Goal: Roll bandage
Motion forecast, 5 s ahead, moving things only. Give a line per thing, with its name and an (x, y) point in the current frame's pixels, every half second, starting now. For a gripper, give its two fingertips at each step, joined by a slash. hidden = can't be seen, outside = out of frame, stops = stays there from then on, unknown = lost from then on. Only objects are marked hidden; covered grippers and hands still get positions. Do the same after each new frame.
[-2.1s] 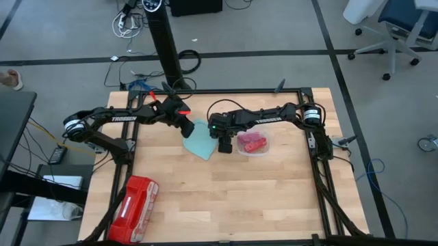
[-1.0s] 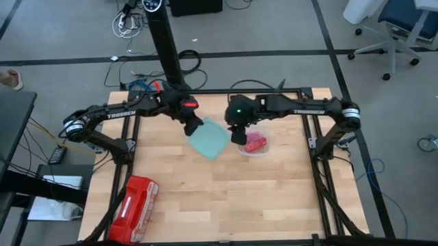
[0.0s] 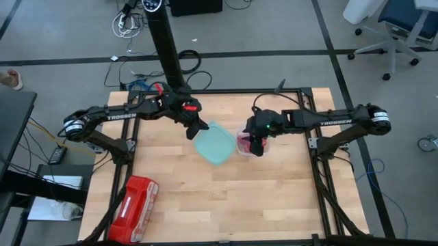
teal plastic lid: (215, 143) (216, 153) (222, 153) (234, 139) (244, 135) (246, 135) (243, 134) (240, 139) (235, 142) (229, 143) (229, 145)
clear container with bandages: (253, 141) (252, 141) (252, 141) (252, 141) (252, 141) (251, 141) (244, 141) (241, 146) (238, 150) (234, 155) (230, 158)
robot's left gripper: (209, 128)/(209, 128) (211, 139)/(211, 139) (214, 139)/(214, 139) (222, 122)/(222, 122) (232, 122)/(232, 122) (233, 122)/(233, 122) (231, 122)/(231, 122) (230, 126)/(230, 126) (226, 128)/(226, 128) (223, 128)/(223, 128) (224, 125)/(224, 125)
robot's right gripper: (242, 139)/(243, 132) (248, 149)/(249, 143) (254, 152)/(255, 145) (258, 150)/(261, 144) (272, 133)/(276, 129) (272, 135)/(277, 131) (262, 139)/(266, 135) (261, 141)/(265, 137) (259, 142)/(262, 138) (252, 140)/(255, 135) (256, 137)/(259, 132)

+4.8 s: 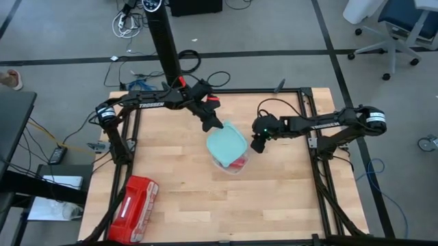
teal plastic lid: (227, 144) (232, 147) (233, 149) (232, 151) (232, 153) (233, 153) (233, 154) (230, 152) (227, 150) (224, 148) (223, 148)
clear container with bandages: (231, 158) (230, 158) (230, 158) (230, 158) (230, 158) (230, 158) (230, 157) (229, 155) (227, 153) (224, 152) (223, 152)
robot's left gripper: (223, 127)/(223, 127) (228, 123)/(228, 123) (224, 132)/(225, 133) (228, 132)/(228, 132) (226, 133)/(226, 133) (229, 133)/(229, 133) (227, 137)/(227, 137) (224, 135)/(224, 135) (220, 130)/(220, 130) (217, 132)/(217, 132) (215, 134)/(215, 134)
robot's right gripper: (251, 136)/(254, 131) (260, 148)/(263, 143) (259, 150)/(262, 145) (259, 150)/(262, 145) (259, 150)/(262, 145) (259, 150)/(261, 145) (259, 151)/(261, 146) (258, 152)/(261, 146) (251, 150)/(253, 144) (236, 147)/(237, 140) (226, 151)/(227, 145)

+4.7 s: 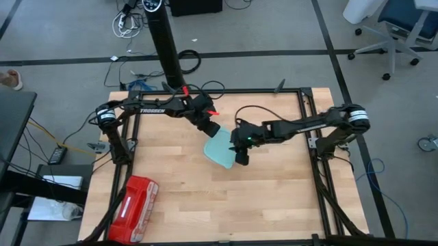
robot's left gripper: (215, 133)/(215, 133) (215, 135)/(216, 136) (211, 130)/(214, 135) (202, 137)/(204, 142) (196, 150)/(197, 157) (200, 155)/(201, 161) (203, 154)/(205, 160) (204, 153)/(206, 159) (203, 153)/(205, 159) stops
robot's right gripper: (230, 148)/(230, 142) (227, 152)/(228, 146) (229, 153)/(229, 147) (228, 153)/(229, 147) (244, 144)/(246, 139) (249, 140)/(251, 134) (243, 143)/(245, 138) stops

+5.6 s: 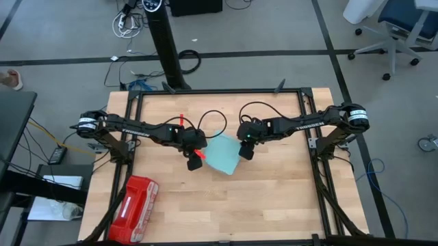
robot's left gripper: (201, 149)/(202, 156) (201, 149)/(202, 156) (202, 150)/(203, 157) (204, 152)/(206, 159) (202, 153)/(203, 160) (202, 153)/(204, 160) (203, 153)/(205, 160) (203, 153)/(205, 160) (208, 157)/(208, 164) (210, 161)/(209, 169) (214, 149)/(215, 157)
robot's right gripper: (240, 144)/(242, 138) (239, 137)/(242, 132) (232, 154)/(233, 148) (224, 164)/(224, 157) (232, 169)/(231, 162) (245, 181)/(245, 174) (238, 179)/(238, 172) (237, 178)/(237, 171) (241, 171)/(242, 164) (236, 159)/(237, 152) (233, 153)/(234, 147)

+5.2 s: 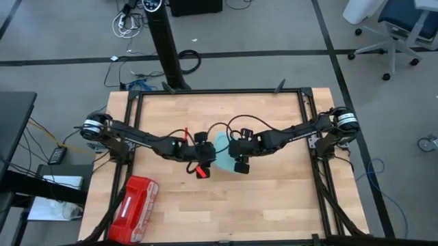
teal plastic lid: (230, 152) (231, 153) (230, 155) (229, 157) (229, 157) (231, 158) (232, 158) (232, 159) (235, 161) (238, 161) (240, 161)
clear container with bandages: (230, 155) (231, 156) (230, 158) (229, 159) (229, 160) (231, 160) (232, 161) (232, 162) (235, 163) (238, 164) (240, 164)
robot's right gripper: (234, 155)/(235, 148) (235, 158)/(236, 152) (236, 160)/(237, 154) (241, 162)/(242, 155) (240, 159)/(242, 153) (239, 163)/(240, 160) (232, 167)/(231, 166) (235, 167)/(235, 167) (240, 170)/(240, 170) (244, 177)/(244, 177) (239, 170)/(239, 170)

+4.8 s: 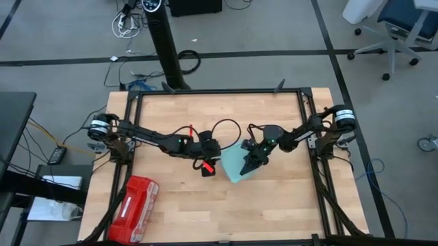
teal plastic lid: (239, 161) (240, 161) (240, 161) (241, 160) (240, 158) (238, 154) (236, 150) stops
clear container with bandages: (239, 164) (240, 164) (240, 164) (241, 163) (240, 161) (238, 157) (236, 153) stops
robot's left gripper: (219, 151)/(220, 159) (226, 153)/(227, 161) (229, 156)/(229, 164) (228, 154)/(229, 162) (228, 154)/(229, 162) (225, 150)/(227, 158) (224, 147)/(226, 154) (224, 147)/(226, 154) (224, 148)/(226, 155) (225, 148)/(226, 156) (223, 143)/(224, 152)
robot's right gripper: (242, 175)/(242, 175) (238, 165)/(238, 165) (243, 177)/(243, 177) (254, 188)/(254, 188) (252, 185)/(252, 185) (246, 164)/(246, 164) (246, 163)/(246, 163) (248, 177)/(248, 177) (246, 173)/(246, 173) (240, 173)/(240, 173) (227, 176)/(227, 176)

